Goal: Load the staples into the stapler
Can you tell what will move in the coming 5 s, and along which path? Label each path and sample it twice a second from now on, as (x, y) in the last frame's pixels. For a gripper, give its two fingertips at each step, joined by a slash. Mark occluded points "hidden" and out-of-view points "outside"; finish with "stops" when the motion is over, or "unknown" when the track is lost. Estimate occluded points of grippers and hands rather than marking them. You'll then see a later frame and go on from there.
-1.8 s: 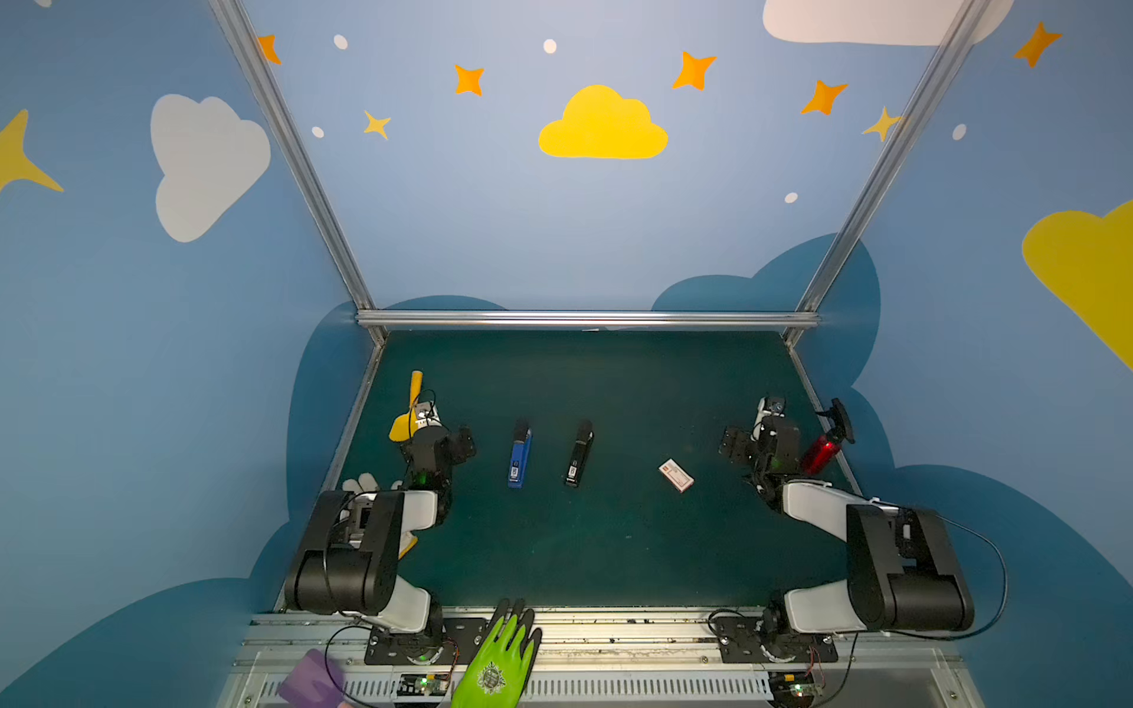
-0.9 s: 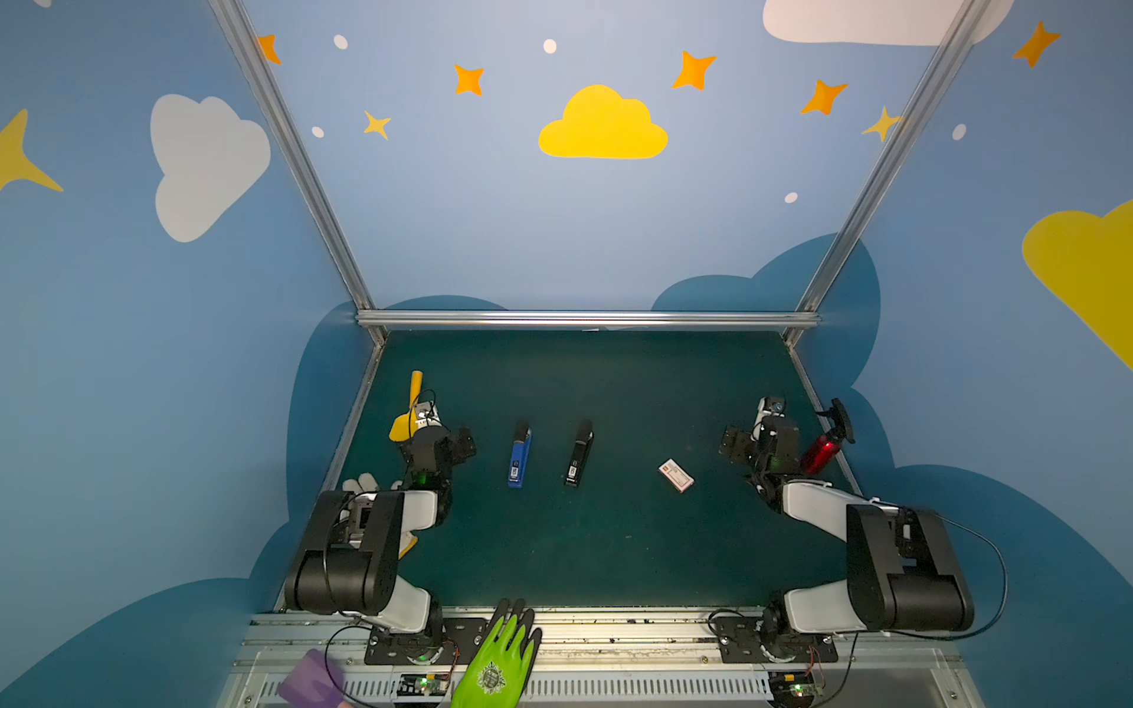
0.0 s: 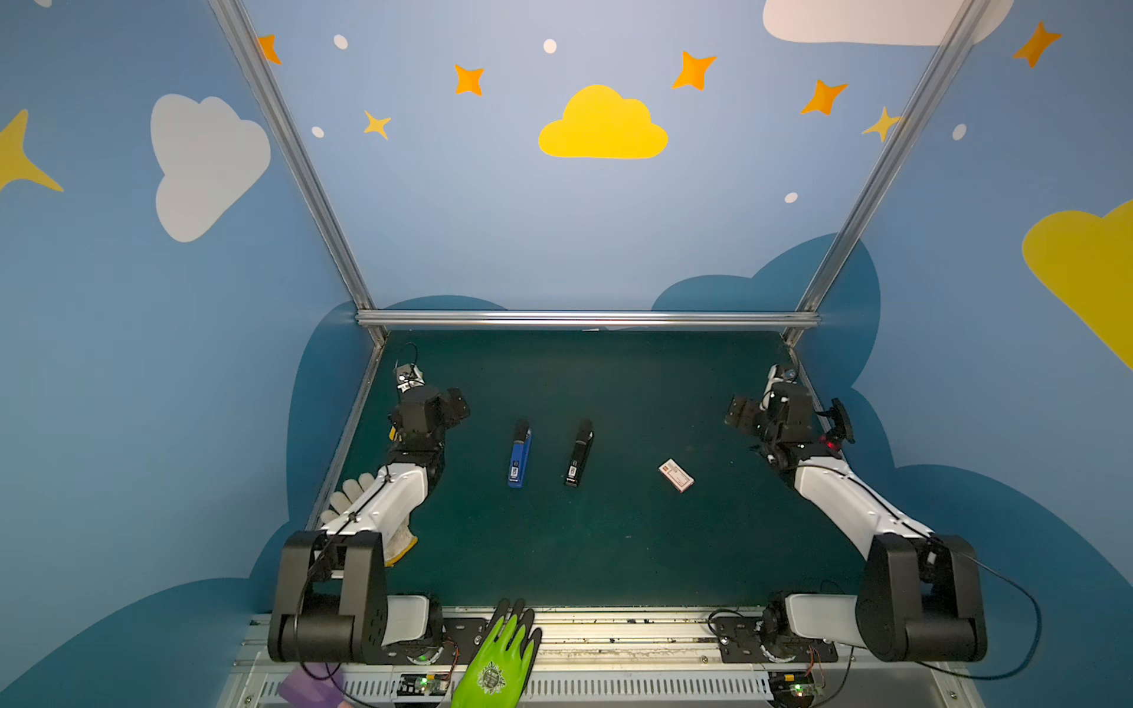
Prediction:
black stapler: (579, 455) (579, 455) (579, 455) (580, 455) (584, 455) (591, 455) (616, 478) (616, 468) (616, 469) (618, 470) (621, 461)
left gripper: (457, 389)/(469, 411) (480, 425)/(486, 445) (490, 451)/(491, 471) (495, 466)/(493, 486) (503, 473)/(498, 492) (512, 474)/(505, 494) (542, 453)/(533, 469) (577, 428)/(569, 444) (592, 430)/(586, 444) (602, 431)/(596, 443) (600, 423)/(592, 435)
right gripper: (738, 398)/(726, 419) (664, 388)/(654, 409) (604, 405)/(613, 419) (575, 427)/(599, 432) (578, 430)/(597, 432) (581, 430)/(598, 430) (602, 450)/(618, 450) (609, 433)/(620, 446) (611, 433)/(621, 447) (615, 432)/(624, 446) (628, 424)/(634, 440)

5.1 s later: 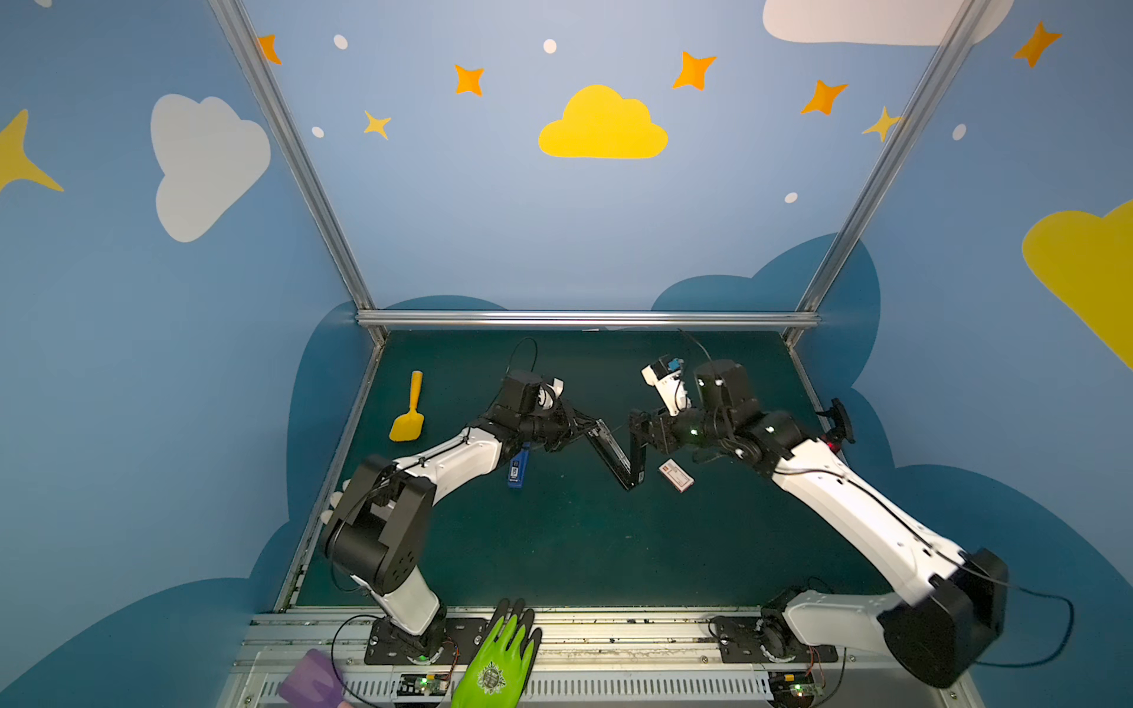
black stapler: (621, 457) (611, 441) (602, 439) (611, 452) (620, 466) (621, 469) (616, 470) (615, 463) (618, 460) (619, 460) (605, 451)
left gripper: (597, 419)/(589, 432) (568, 398)/(561, 409) (556, 389)/(549, 400) (570, 398)/(563, 409) (582, 408)/(575, 419) (584, 411)/(576, 423) (567, 412)/(561, 433) (548, 422)/(542, 445) (542, 435)/(534, 457) (542, 445)/(532, 466) (536, 449)/(528, 469)
right gripper: (632, 421)/(637, 437) (659, 446)/(660, 462) (651, 469)/(650, 485) (638, 451)/(643, 469) (616, 435)/(627, 454) (598, 429)/(611, 447) (598, 421)/(610, 439) (602, 421)/(618, 427) (612, 427)/(630, 429) (621, 434)/(642, 441) (599, 435)/(620, 442)

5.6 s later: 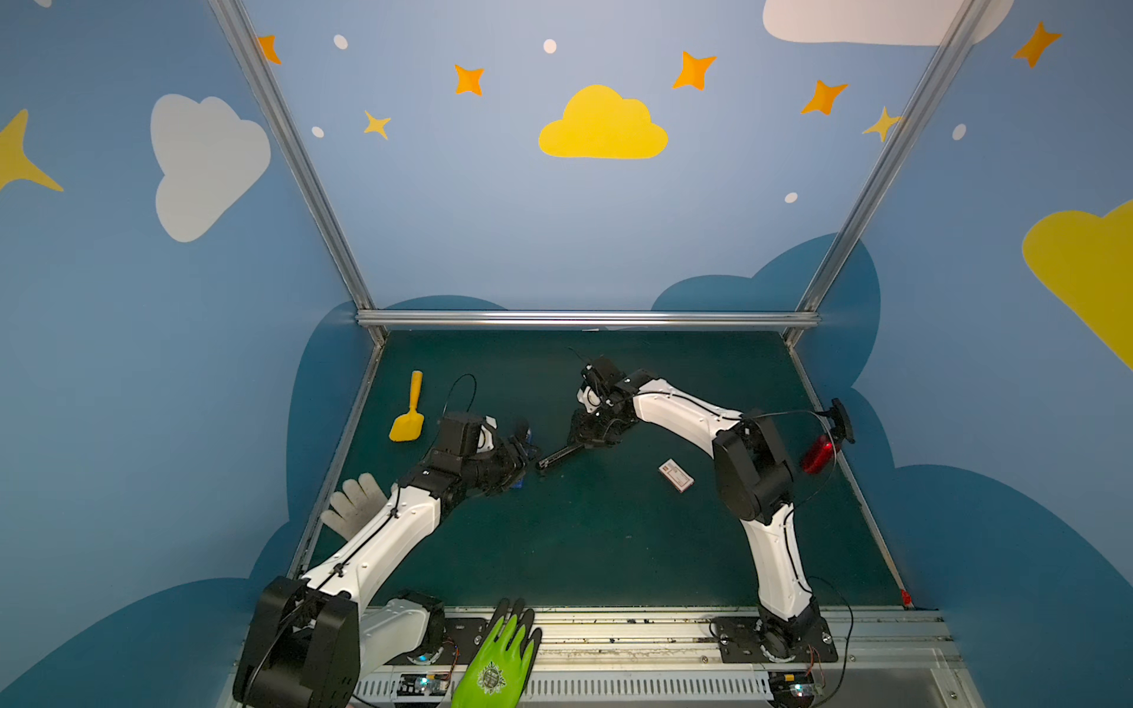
black stapler: (588, 441) (588, 440) (591, 440) (596, 445) (595, 451) (595, 448) (623, 433) (643, 423) stops
left gripper: (529, 453)/(522, 473) (533, 457)/(525, 475) (546, 459)/(538, 474) (549, 460)/(535, 479) (551, 458)/(536, 478) (548, 459)/(534, 480) (545, 460)/(533, 482) (542, 461)/(529, 482) (526, 444)/(520, 463) (532, 436)/(511, 446) (534, 438)/(514, 443)
right gripper: (574, 437)/(593, 444) (588, 403)/(615, 409) (600, 407)/(626, 414) (609, 433)/(637, 438) (586, 441)/(607, 448) (589, 441)/(607, 446) (614, 429)/(633, 429) (634, 416)/(652, 417) (628, 425)/(650, 431) (591, 456)/(593, 469) (586, 460)/(586, 474)

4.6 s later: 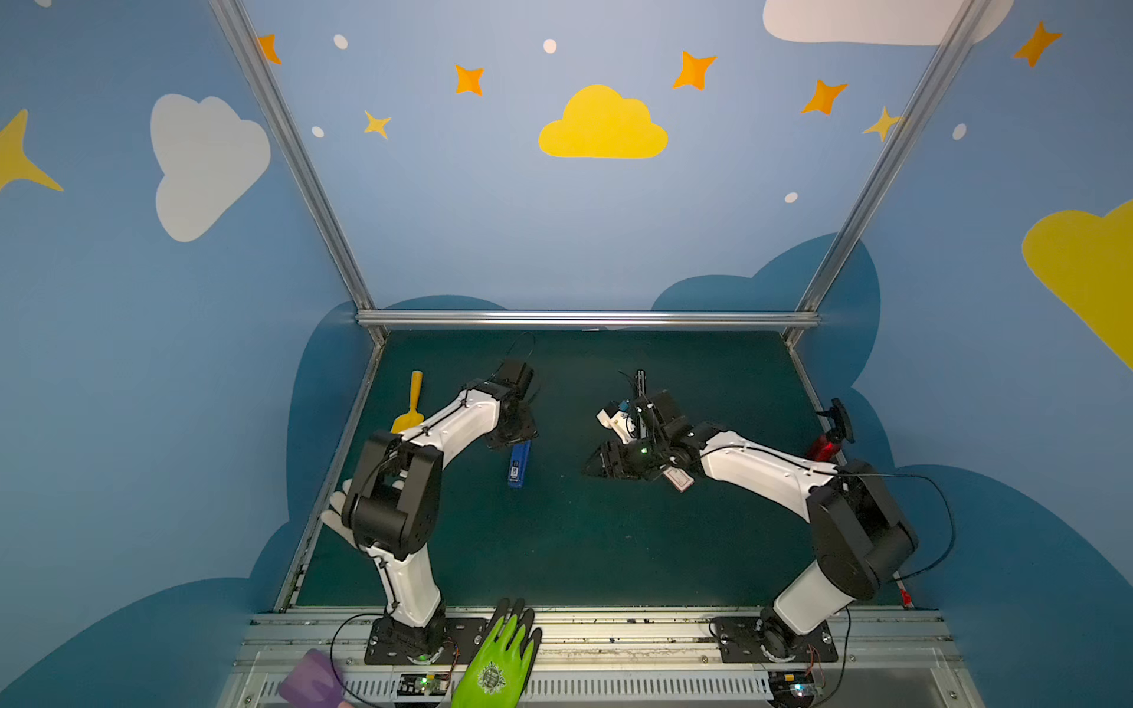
blue stapler: (519, 457) (526, 455) (533, 464) (551, 471) (559, 471) (562, 462) (562, 451) (563, 441) (565, 447) (556, 454) (554, 458)
left gripper: (533, 435)/(510, 444) (535, 439)/(515, 442) (540, 448)/(524, 450) (554, 455)/(540, 457) (562, 455)/(548, 457) (555, 456)/(544, 460) (542, 457)/(534, 464) (529, 466)/(524, 477) (529, 489)/(525, 512) (537, 484)/(531, 506) (558, 490)/(544, 507)
right gripper: (586, 460)/(586, 474) (586, 460)/(586, 474) (589, 448)/(588, 460) (575, 430)/(575, 441) (571, 433)/(573, 444) (575, 425)/(578, 435) (581, 413)/(586, 423) (590, 398)/(595, 408) (589, 398)/(595, 407) (578, 407)/(584, 419) (585, 401)/(592, 415)

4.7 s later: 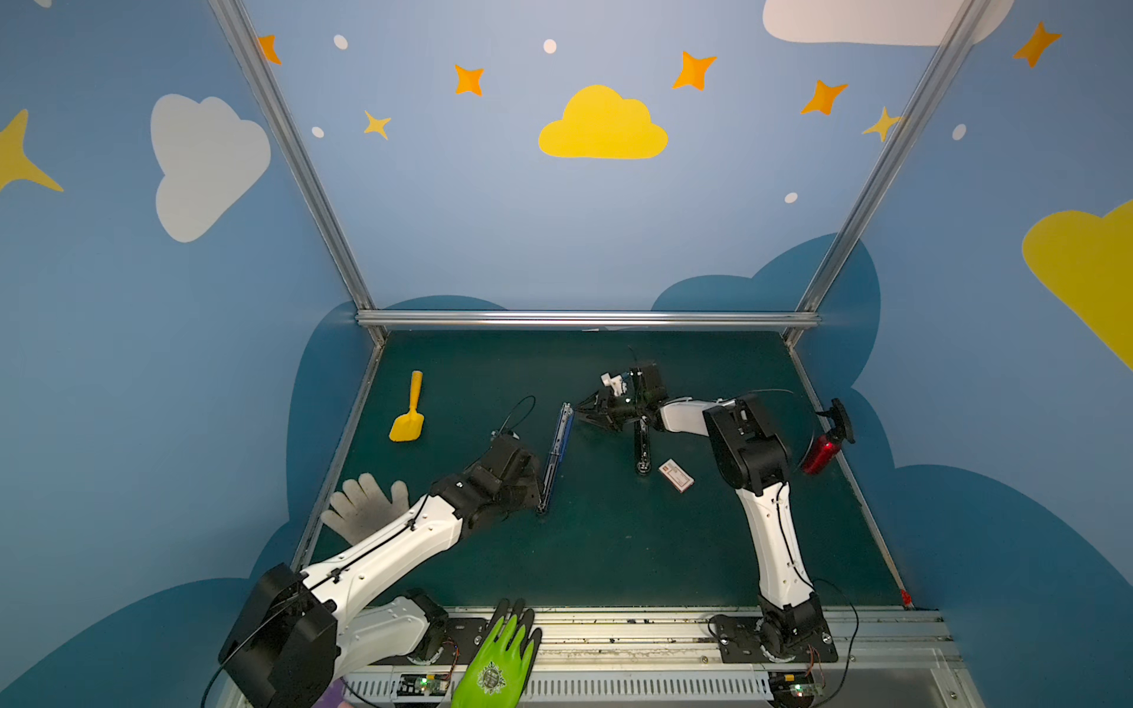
blue stapler: (554, 458) (554, 458) (550, 454) (542, 447) (539, 443) (540, 442) (545, 441) (552, 438) (557, 431) (561, 420) (563, 416)
left gripper: (540, 487)/(533, 508) (574, 493)/(553, 505) (568, 488)/(538, 497) (537, 468)/(508, 479) (532, 445)/(507, 462) (555, 435)/(528, 454) (564, 434)/(541, 448) (563, 438)/(545, 443) (566, 436)/(548, 437) (570, 428)/(553, 427) (569, 428)/(545, 428)
right gripper: (575, 407)/(582, 421) (593, 396)/(601, 409) (613, 408)/(623, 420) (630, 424)/(641, 436) (636, 431)/(647, 443) (638, 437)/(649, 449) (643, 439)/(653, 452) (648, 439)/(657, 453) (649, 440)/(658, 454) (656, 443)/(667, 459) (664, 448)/(683, 463)

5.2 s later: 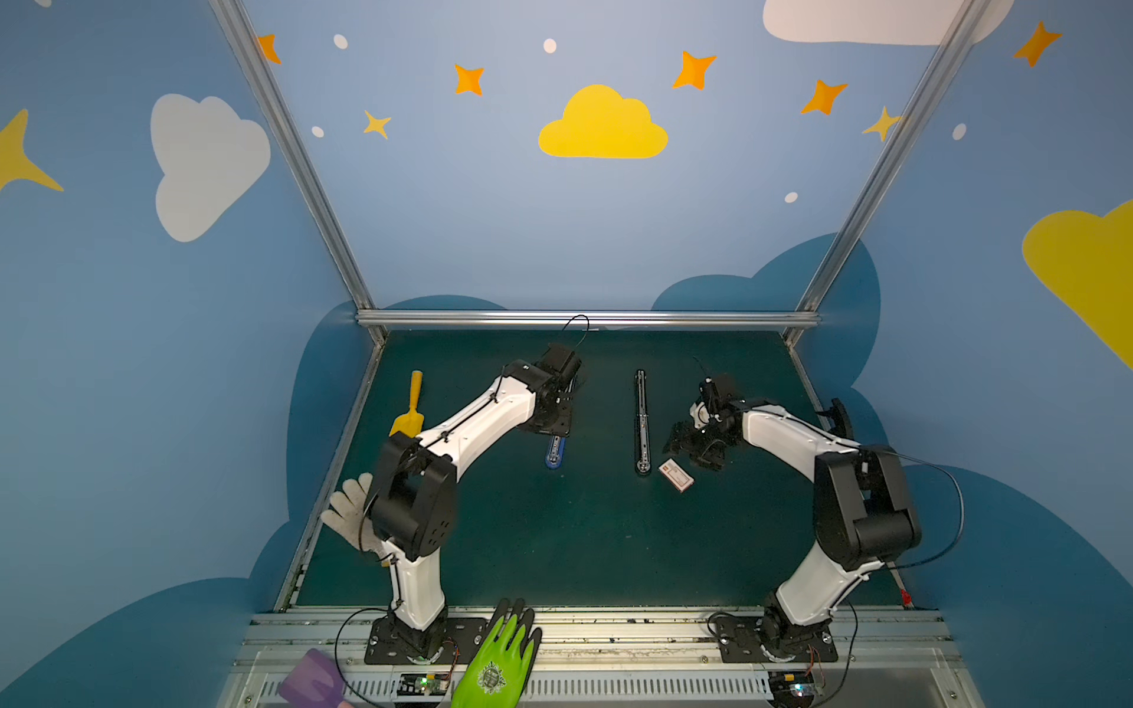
small staple box: (676, 474) (676, 474) (656, 493) (623, 499) (593, 504) (591, 504) (593, 506) (601, 510) stops
left gripper: (568, 430)/(540, 430) (554, 467)/(522, 469) (562, 469)/(531, 471) (572, 473)/(540, 476) (564, 476)/(532, 479) (588, 484)/(559, 488) (594, 492)/(573, 495) (605, 523)/(585, 524) (590, 508)/(576, 519) (591, 505)/(581, 519) (597, 513)/(588, 528)
right gripper: (667, 450)/(689, 464) (669, 458)/(690, 469) (654, 477)/(672, 487) (625, 487)/(639, 497) (587, 492)/(603, 499) (617, 499)/(628, 509) (631, 507)/(643, 518) (640, 495)/(651, 507) (652, 495)/(664, 508) stops

